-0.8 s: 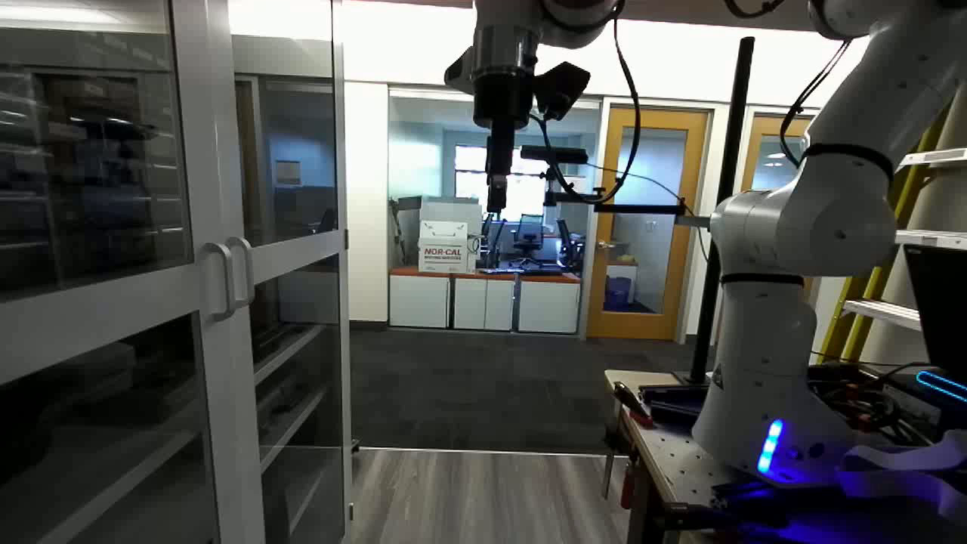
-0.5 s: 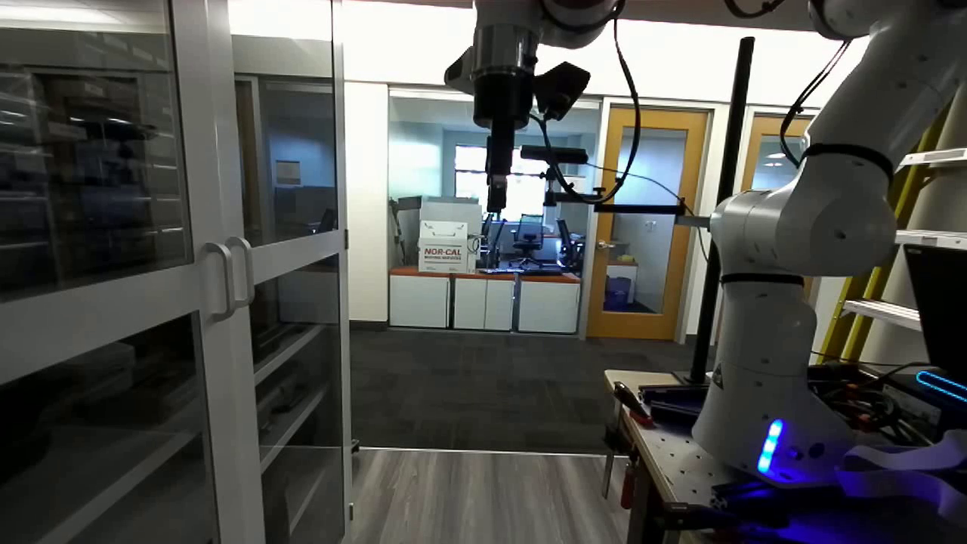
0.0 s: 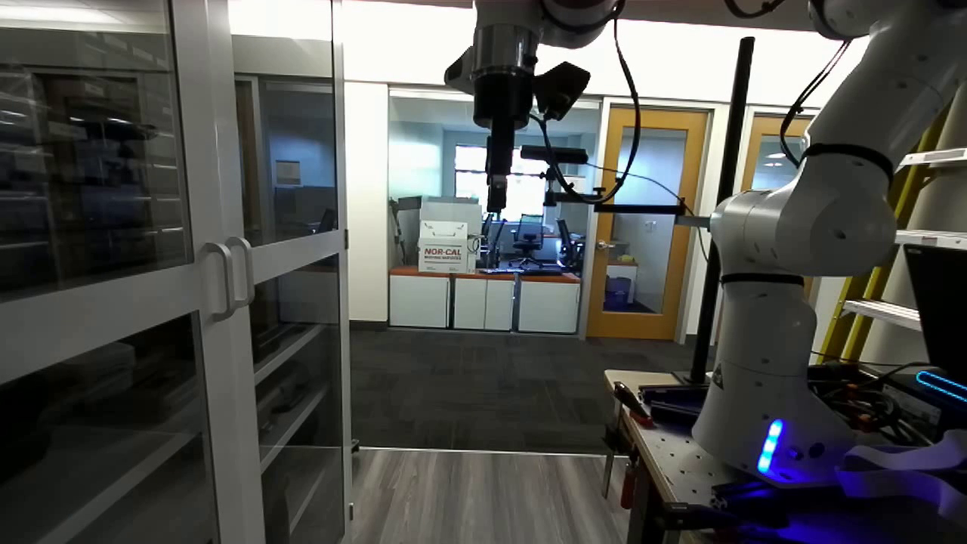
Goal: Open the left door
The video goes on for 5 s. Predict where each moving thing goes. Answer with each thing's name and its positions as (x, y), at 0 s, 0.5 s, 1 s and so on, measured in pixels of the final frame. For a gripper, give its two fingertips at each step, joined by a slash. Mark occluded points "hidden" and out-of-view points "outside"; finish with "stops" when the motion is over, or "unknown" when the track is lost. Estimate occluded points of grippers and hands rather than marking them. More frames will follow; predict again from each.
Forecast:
gripper: (492, 212)/(496, 208) (491, 213)/(495, 210) (460, 216)/(460, 216) (420, 224)/(415, 227) (392, 220)/(383, 224) (386, 220)/(376, 225) (371, 221)/(356, 226) (341, 235)/(320, 246) (313, 246)/(286, 258) (281, 253)/(248, 265) (254, 257)/(217, 267)

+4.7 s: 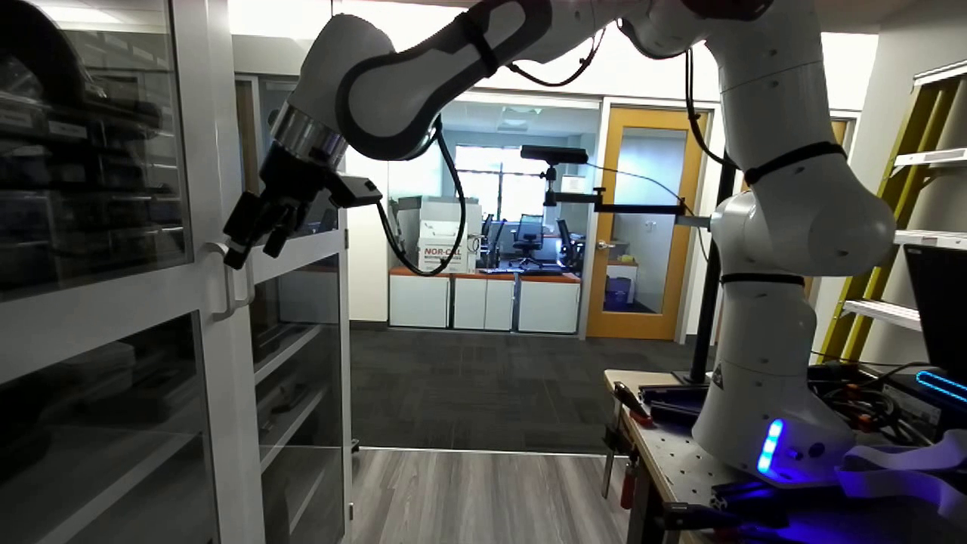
glass cabinet door with white frame: (109, 287) (109, 287) (109, 287) (112, 287) (130, 289) (147, 291) (168, 292) (183, 293) stops
gripper: (267, 254)/(232, 265) (242, 264)/(211, 273) (230, 268)/(219, 271) (231, 268)/(225, 270) (255, 269)/(249, 271) (291, 272)/(285, 274) (337, 277)/(330, 280) (372, 282)/(366, 285) (392, 261)/(381, 266) (434, 203)/(417, 210) (473, 177)/(467, 179)

